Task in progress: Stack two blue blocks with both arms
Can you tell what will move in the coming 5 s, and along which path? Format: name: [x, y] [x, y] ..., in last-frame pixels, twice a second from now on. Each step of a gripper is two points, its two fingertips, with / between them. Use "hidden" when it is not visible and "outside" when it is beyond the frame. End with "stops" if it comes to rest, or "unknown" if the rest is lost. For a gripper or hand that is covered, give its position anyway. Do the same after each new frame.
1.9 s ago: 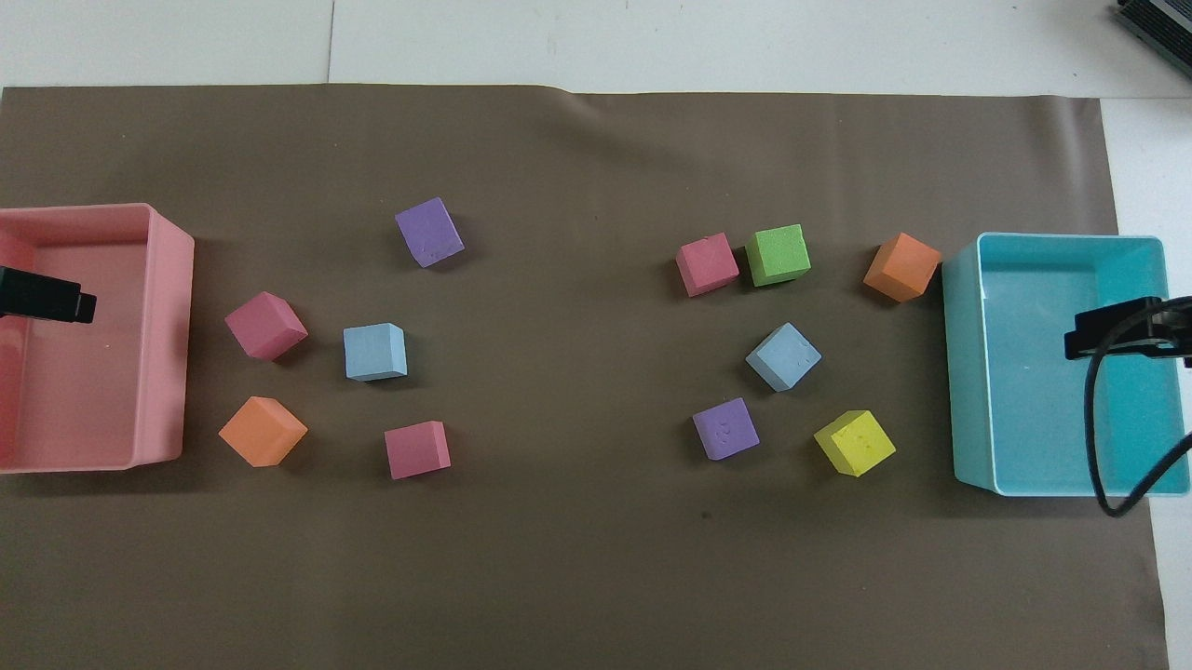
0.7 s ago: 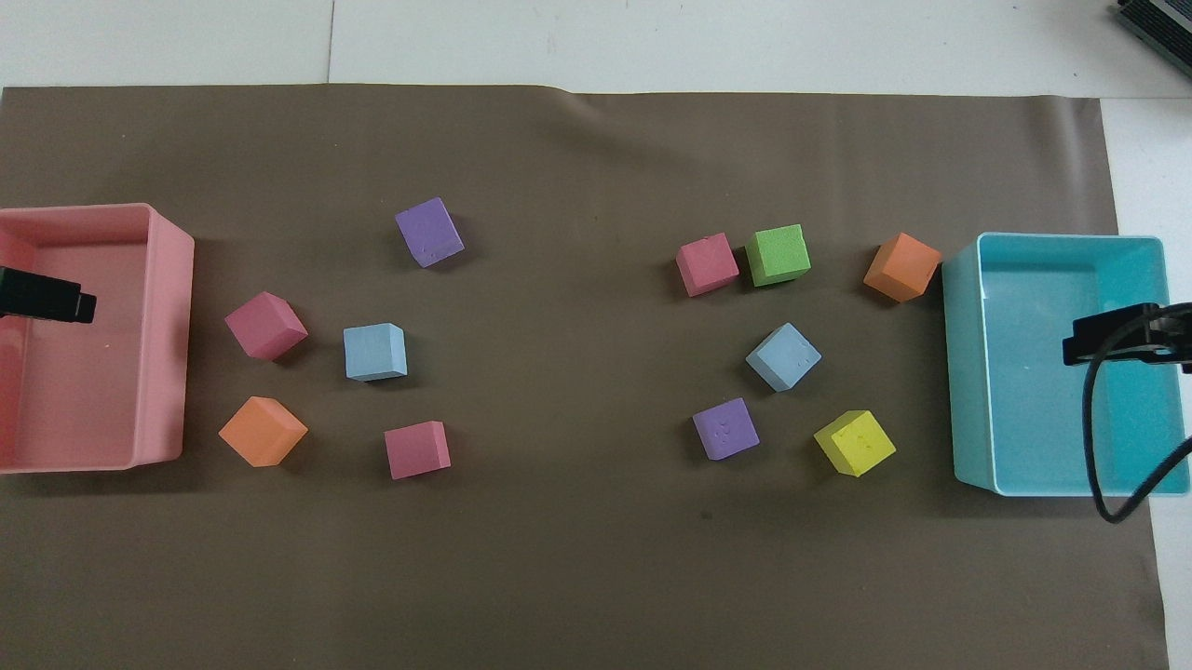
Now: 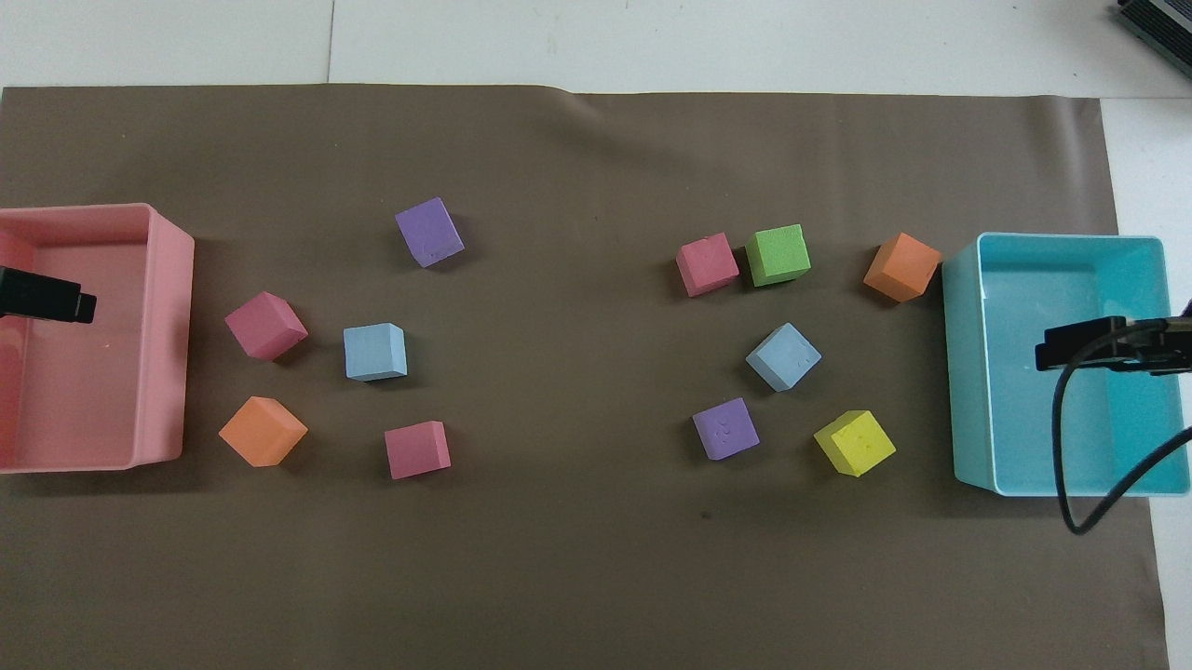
light blue block: [784, 357] [784, 357] [784, 357] [784, 357] [784, 357] [784, 357] [782, 357] [769, 362] [776, 329] [699, 325] hidden
robot's right gripper: [1146, 361]/[1039, 359] [1017, 348]/[936, 378] [889, 342]/[836, 391] [841, 349]/[803, 403] [823, 344]/[787, 397] [816, 344]/[782, 397] [804, 344]/[772, 395] [790, 359]/[761, 387] [807, 335]/[768, 351] [733, 337]/[691, 348] [632, 346]/[591, 353]

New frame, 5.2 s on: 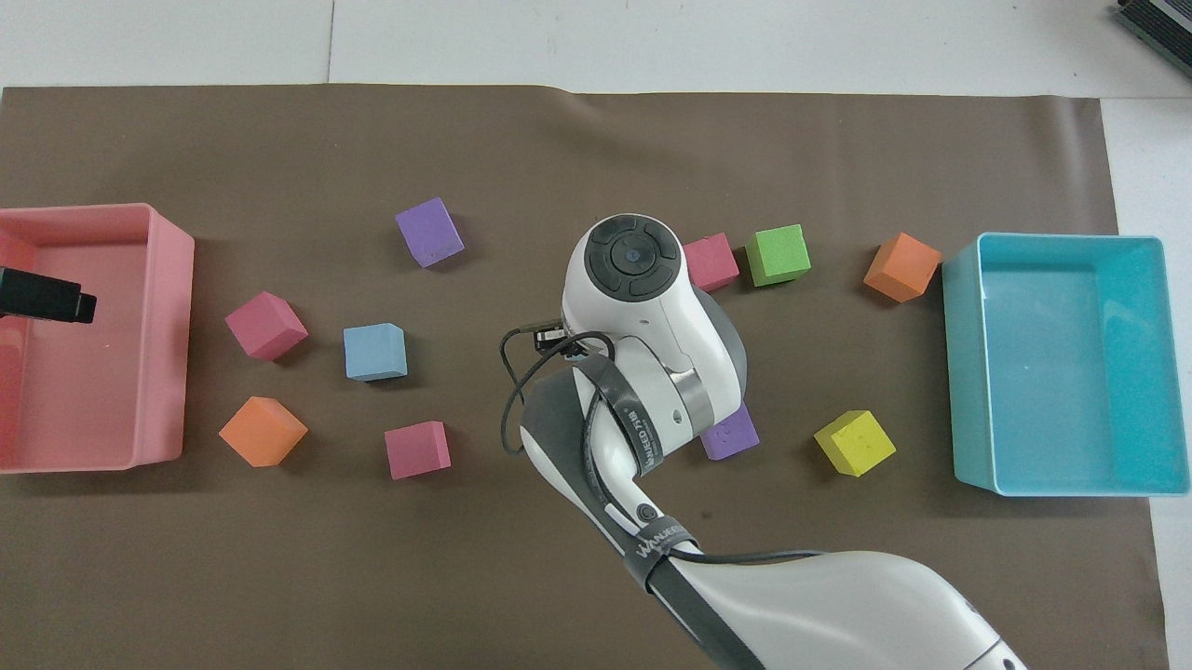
robot's left gripper: [83, 307]/outside [83, 307]/outside [83, 307]/outside [83, 307]/outside [82, 308]/outside [99, 324]/outside [171, 285]/[71, 275] [274, 289]/[188, 282] [366, 317]/[292, 317] [396, 335]/[329, 336] [400, 350]/[335, 351]
robot's right gripper: [614, 343]/[574, 348] [587, 350]/[550, 360] [594, 358]/[558, 367] [599, 361]/[558, 371] [610, 347]/[543, 361] [679, 312]/[606, 326] [729, 278]/[654, 289] [702, 314]/[643, 314] [644, 340]/[622, 337] [630, 351]/[629, 351] [638, 350]/[638, 350]

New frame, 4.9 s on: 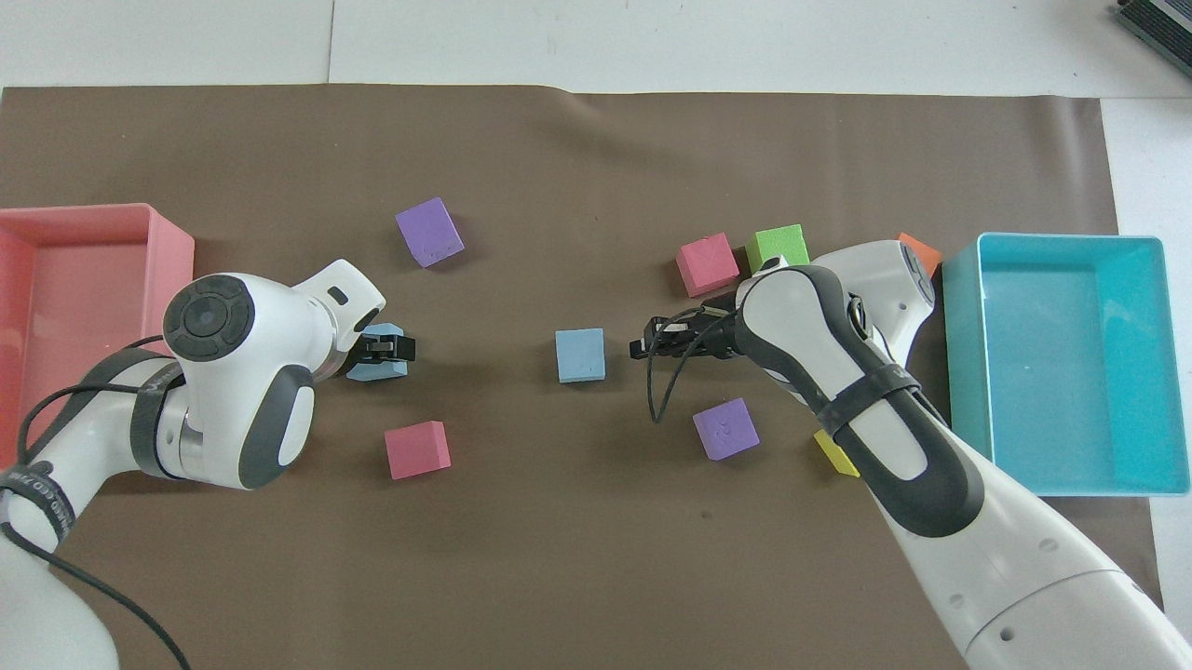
light blue block: [374, 352] [374, 352] [373, 335] [395, 313] [460, 318] [468, 324] [487, 329] [535, 325] [569, 336] [586, 347] [581, 350]
robot's left gripper: [400, 349]/[335, 350] [397, 349]/[340, 351] [389, 340]/[350, 341] [416, 309]/[375, 310] [481, 313]/[438, 315] [488, 320]/[445, 321] [506, 323]/[463, 323] [566, 322]/[523, 324] [608, 337]/[566, 342] stops

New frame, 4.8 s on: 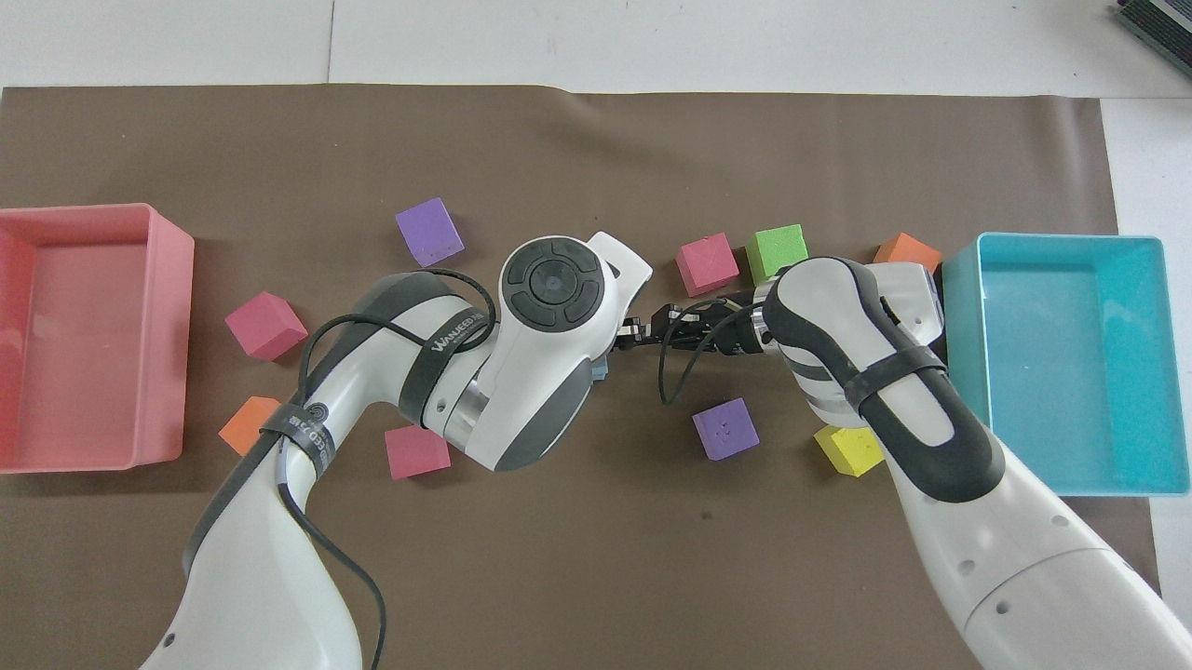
robot's left gripper: [601, 342]/[561, 347] [602, 344]/[561, 349] [614, 345]/[547, 354] [612, 344]/[542, 352] [593, 313]/[520, 325] [514, 291]/[427, 303] [390, 275]/[297, 278] [234, 284]/[135, 276] [131, 329]/[21, 320] [121, 322]/[10, 315] [124, 332]/[14, 324]
robot's right gripper: [636, 337]/[636, 336] [636, 337]/[636, 336] [638, 335]/[637, 335] [632, 337]/[631, 337] [641, 337]/[641, 337] [781, 308]/[751, 310] [895, 286]/[817, 293] [1041, 300]/[949, 297] [1131, 332]/[1036, 319] outside/[1110, 338] outside/[1149, 374]

